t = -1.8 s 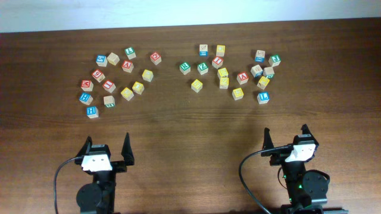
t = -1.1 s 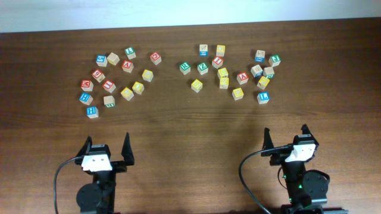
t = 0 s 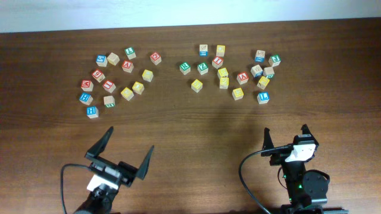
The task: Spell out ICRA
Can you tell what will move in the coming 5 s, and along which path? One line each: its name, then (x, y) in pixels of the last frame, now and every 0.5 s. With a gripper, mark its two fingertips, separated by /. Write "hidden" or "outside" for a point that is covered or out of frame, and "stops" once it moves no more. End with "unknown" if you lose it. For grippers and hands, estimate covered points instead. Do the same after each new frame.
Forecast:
robot's left gripper: (114, 126)/(148, 142) (112, 132)/(150, 153) (117, 106)/(150, 129) (124, 91)/(151, 104) (115, 92)/(145, 96) (93, 99)/(125, 90) (91, 102)/(122, 91) (93, 100)/(124, 88) (70, 115)/(99, 98) (84, 113)/(111, 95) (89, 108)/(117, 92)

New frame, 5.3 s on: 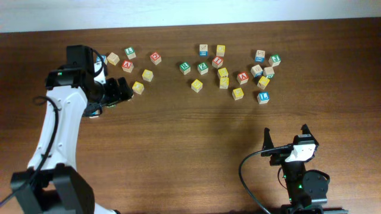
robot's left gripper: (103, 105)/(130, 94) (105, 103)/(131, 93) (110, 105)/(136, 95) (122, 102)/(149, 94) (121, 100)/(149, 94) (102, 90)/(132, 82) (106, 85)/(133, 78) (90, 87)/(115, 73) (92, 87)/(115, 70) (98, 85)/(121, 69) (102, 88)/(124, 72)

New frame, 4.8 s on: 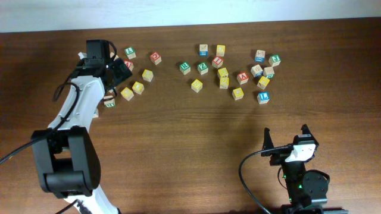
wooden block with red I and green V: (109, 86) hidden hidden hidden hidden (129, 79) hidden hidden hidden hidden (167, 115)
robot's left gripper: (101, 87)/(123, 71) (97, 87)/(116, 69) (100, 87)/(115, 72) (106, 87)/(114, 80) (108, 85)/(112, 81) (107, 67)/(111, 63) (158, 104)/(164, 103) (155, 105)/(163, 104) (152, 117)/(168, 115) (158, 116)/(163, 116) (157, 113)/(161, 111)

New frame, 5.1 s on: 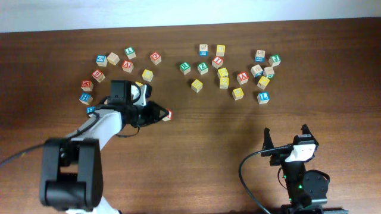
wooden block with red I and green V: (167, 115) (173, 118) hidden hidden (173, 120) (172, 121) (170, 121) (167, 121) (173, 119) (182, 115) (174, 115)
robot's left gripper: (162, 114)/(166, 113) (164, 117)/(172, 114) (156, 105)/(166, 103) (162, 115)/(174, 113) (164, 114)/(176, 112) (170, 116)/(184, 115) (169, 118)/(181, 117) (159, 118)/(170, 117) (167, 121)/(174, 120) (181, 115)/(187, 114) (170, 114)/(174, 112)

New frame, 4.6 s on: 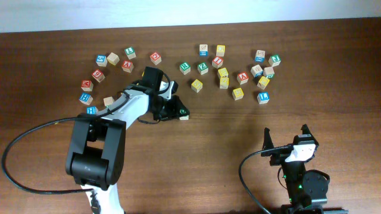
wooden block with red I and green V: (184, 115) (171, 115) (166, 116) (171, 118) (155, 120) (152, 122) (152, 123) hidden hidden hidden hidden
robot's left gripper: (181, 115)/(187, 114) (170, 115)/(174, 113) (162, 115)/(166, 113) (169, 119)/(173, 117) (141, 114)/(150, 110) (146, 125)/(160, 116) (147, 123)/(154, 119) (148, 110)/(153, 108) (157, 88)/(162, 88) (156, 101)/(161, 101) (160, 83)/(165, 82)

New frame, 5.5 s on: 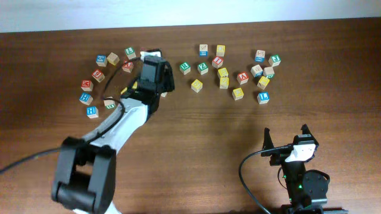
wooden block with red I and green V: (163, 92) (163, 92) hidden hidden (177, 96) (185, 105) (183, 101) (181, 99) stops
robot's left gripper: (151, 75)/(169, 73) (149, 84)/(164, 75) (156, 91)/(167, 83) (157, 92)/(163, 88) (174, 95)/(179, 92) (185, 105)/(188, 103) (172, 103)/(176, 98) (177, 110)/(192, 106) (144, 114)/(159, 111) (117, 143)/(150, 136) (95, 144)/(126, 125)

